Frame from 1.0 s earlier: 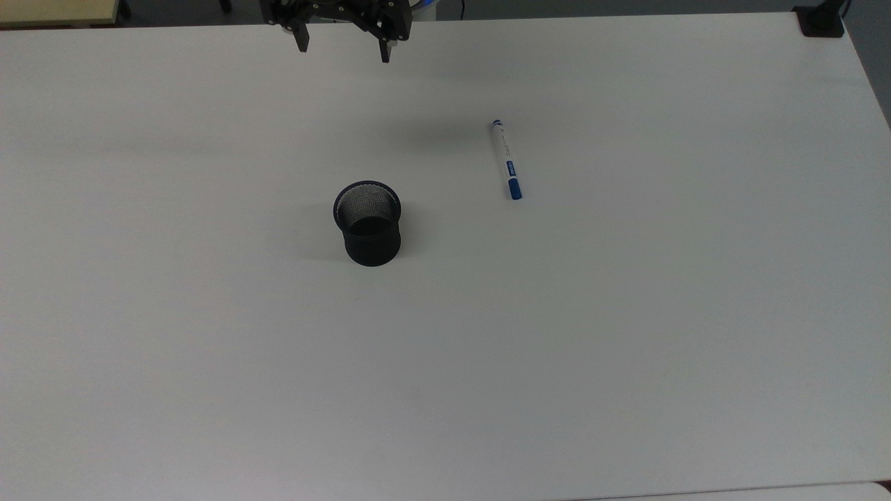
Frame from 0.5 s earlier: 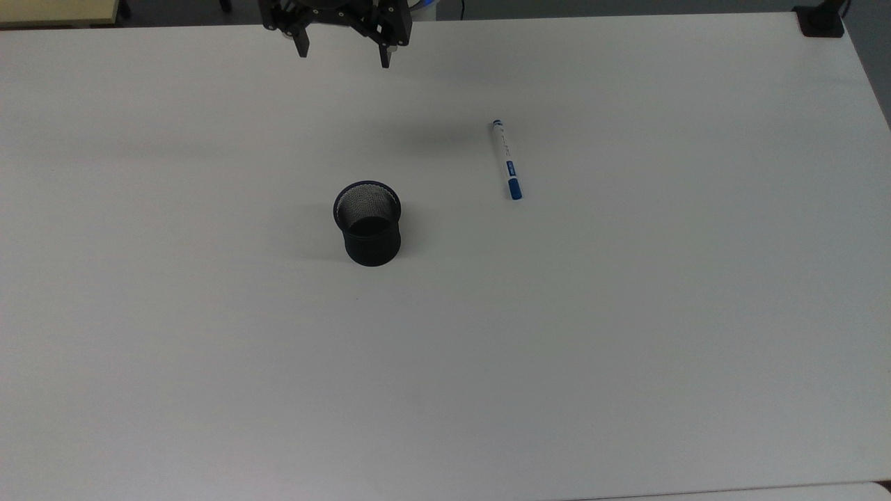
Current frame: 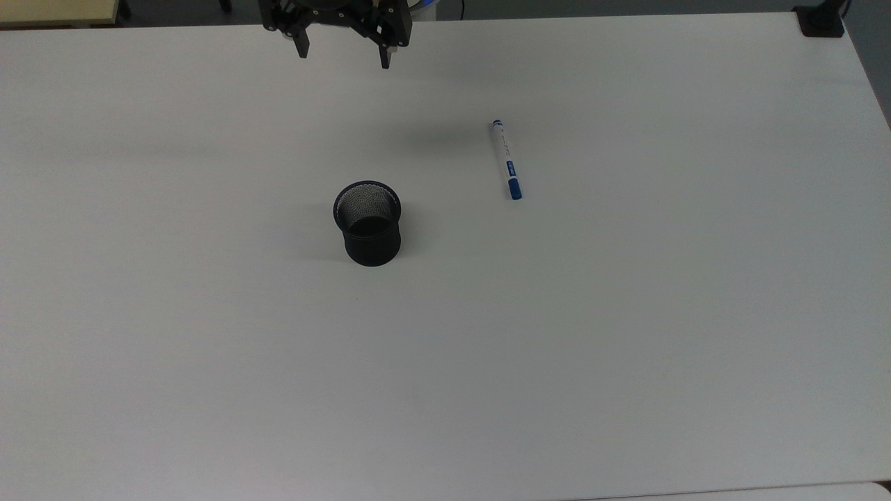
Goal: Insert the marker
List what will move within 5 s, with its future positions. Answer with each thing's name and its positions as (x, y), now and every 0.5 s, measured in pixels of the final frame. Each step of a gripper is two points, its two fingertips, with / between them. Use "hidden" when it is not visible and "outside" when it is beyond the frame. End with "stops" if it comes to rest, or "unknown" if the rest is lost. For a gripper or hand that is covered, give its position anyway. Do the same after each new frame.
white marker with blue cap: (507, 160) (507, 160) (507, 160) (507, 160) (507, 160) (507, 160) (507, 160) (507, 160) (514, 159) (462, 149) (396, 182)
gripper: (309, 52)/(384, 61) (311, 60)/(385, 69) (321, 72)/(394, 79) (388, 125)/(456, 123) (470, 163)/(529, 152) (495, 170)/(541, 159) (502, 180)/(529, 174) (514, 179)/(523, 177) (520, 179)/(529, 177) (457, 162)/(470, 161) (390, 199)/(404, 200)

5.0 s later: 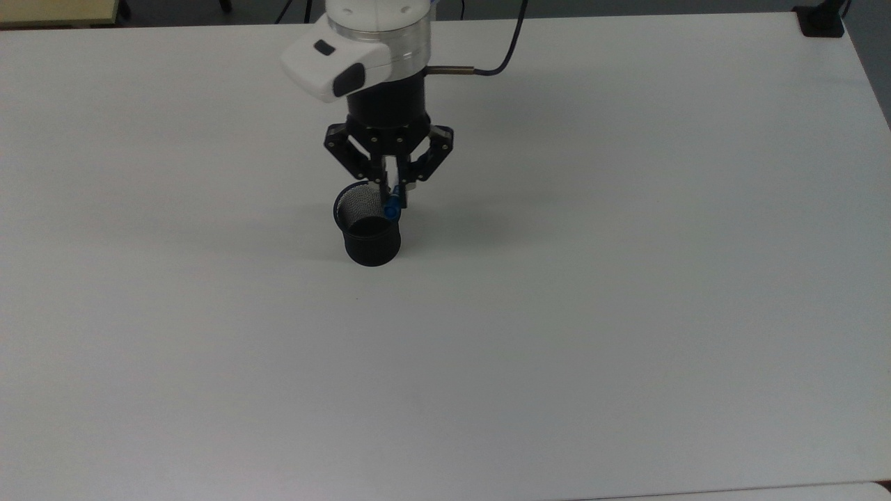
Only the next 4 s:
white marker with blue cap: (391, 184) (367, 203) (347, 215) (359, 227) stops
gripper: (387, 201)/(400, 202) (362, 224)/(375, 225) (341, 232)/(353, 233) (332, 230)/(353, 232) (317, 218)/(364, 223) (330, 124)/(396, 130) (319, 43)/(392, 51) (305, 40)/(379, 48) (303, 39)/(377, 47)

